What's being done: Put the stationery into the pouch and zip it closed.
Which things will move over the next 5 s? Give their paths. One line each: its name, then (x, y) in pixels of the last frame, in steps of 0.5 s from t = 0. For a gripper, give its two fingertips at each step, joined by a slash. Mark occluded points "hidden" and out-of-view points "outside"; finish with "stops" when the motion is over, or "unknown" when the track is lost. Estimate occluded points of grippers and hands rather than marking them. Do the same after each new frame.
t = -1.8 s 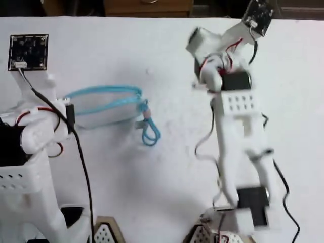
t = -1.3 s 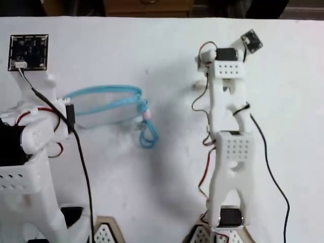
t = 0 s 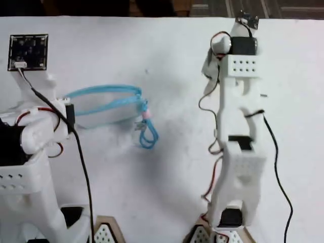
pink eraser: hidden (219, 143) (173, 112) (126, 80) (106, 69) (103, 73) (101, 79) hidden (94, 111) stops
right gripper: (223, 90)/(233, 92) (220, 136)/(230, 139) (171, 108)/(182, 108) (122, 81)/(135, 76) (100, 72)/(114, 66) (97, 76)/(111, 70) (93, 85)/(110, 76) (98, 101)/(131, 82) (158, 98)/(186, 88) (155, 135)/(182, 117) (152, 135)/(182, 121)

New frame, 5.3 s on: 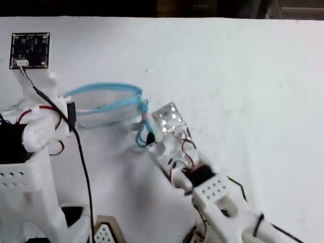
translucent pouch with blue zipper: (103, 105) (103, 105) (103, 105) (103, 105) (104, 104) (104, 102) (116, 107) (123, 112) (121, 113) (121, 110) (117, 108)
pink eraser: (94, 111) (94, 111) (94, 111) (94, 111) (95, 111) (96, 110) (103, 108) hidden hidden hidden hidden
left gripper: (60, 101)/(64, 104) (60, 100)/(64, 103) (60, 100)/(64, 103) (60, 100)/(64, 103) (60, 98)/(65, 101) (61, 94)/(66, 97) (72, 80)/(78, 83) (44, 72)/(64, 69) (41, 79)/(72, 73) (76, 91)/(110, 86) (94, 95)/(124, 93)
right gripper: (150, 133)/(185, 124) (150, 133)/(185, 127) (148, 125)/(179, 118) (148, 117)/(166, 111) (153, 95)/(162, 91) (160, 63)/(168, 59) (152, 36)/(159, 30) (124, 15)/(131, 9) (109, 8)/(117, 2) (107, 7)/(114, 2) (105, 7)/(113, 2)

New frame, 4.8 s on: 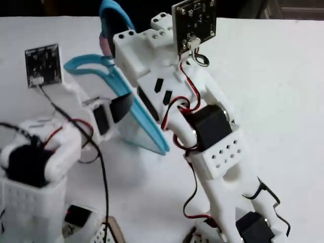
translucent pouch with blue zipper: (120, 109) (112, 106) (94, 114) (112, 109) (131, 104) (139, 106) (130, 117) (124, 123) (121, 123) (121, 126) (120, 130)
left gripper: (97, 98)/(133, 93) (90, 90)/(111, 92) (76, 96)/(82, 97) (74, 104)/(79, 104) (72, 111)/(76, 111) (77, 115)/(87, 118) (95, 113)/(120, 124) (110, 106)/(141, 119) (120, 98)/(141, 106) (124, 104)/(133, 108) (114, 116)/(119, 118)
right gripper: (105, 7)/(113, 2) (105, 8)/(113, 3) (112, 4)/(120, 0) outside outside outside outside outside outside outside outside

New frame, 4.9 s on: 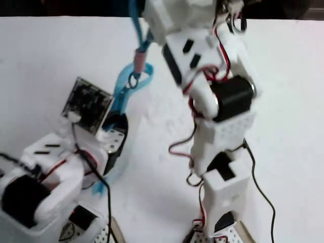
translucent pouch with blue zipper: (121, 129) (116, 132) (143, 99) (170, 66) (132, 83) (133, 108) (144, 99) (123, 119) (121, 116) (118, 114) (116, 112)
pink eraser: hidden (136, 120) (160, 99) (185, 77) (146, 97) (142, 112) hidden hidden hidden hidden (135, 121)
left gripper: (119, 112)/(125, 114) (90, 132)/(98, 133) (82, 134)/(88, 136) (74, 137)/(77, 139) (87, 136)/(107, 146) (83, 122)/(117, 136) (96, 121)/(132, 137) (102, 118)/(136, 131) (90, 116)/(127, 130) (79, 114)/(118, 129) (71, 111)/(112, 127)

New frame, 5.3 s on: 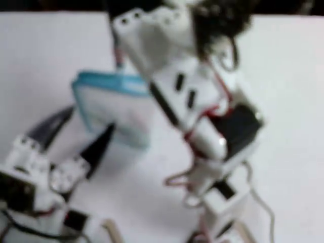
translucent pouch with blue zipper: (116, 109) (120, 114) (121, 126) (137, 140) (144, 150) (152, 160) (156, 168) (156, 167) (154, 160) (153, 153) (149, 151)
pink eraser: (137, 119) (142, 126) (142, 136) hidden hidden hidden hidden hidden hidden hidden (159, 149)
left gripper: (74, 106)/(114, 123) (65, 105)/(106, 118) (77, 105)/(113, 119) (75, 108)/(112, 124) (92, 126)/(125, 145) (108, 144)/(138, 167) (128, 156)/(154, 183) (142, 154)/(162, 172) (144, 152)/(149, 159) (140, 152)/(145, 157) (129, 149)/(135, 153)
right gripper: outside (107, 3)/(115, 0) (143, 31)/(151, 25) (160, 46)/(169, 39) (167, 44)/(176, 38) (174, 43)/(182, 37) (177, 41)/(186, 34) (177, 36)/(185, 29) (186, 21)/(194, 15) outside (219, 10)/(226, 6)

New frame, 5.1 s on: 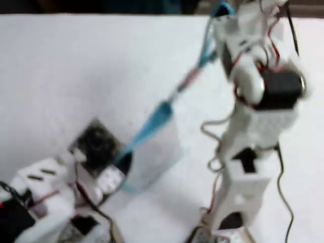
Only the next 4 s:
translucent pouch with blue zipper: (148, 151) (124, 129) (148, 153) (172, 178) (181, 187) (181, 187) (182, 191) stops
pink eraser: (159, 149) (144, 134) hidden hidden hidden hidden hidden hidden hidden
left gripper: (127, 148)/(132, 152) (82, 108)/(109, 117) (65, 114)/(94, 118) (49, 119)/(79, 119) (57, 130)/(77, 130) (64, 137)/(75, 137) (67, 139)/(73, 139) (66, 149)/(72, 149) (71, 149)/(77, 150)
right gripper: (219, 10)/(226, 6) (234, 9)/(311, 0) (218, 60)/(273, 49) (201, 111)/(235, 97) (194, 131)/(217, 116) (189, 140)/(211, 123) (188, 147)/(213, 133) stops

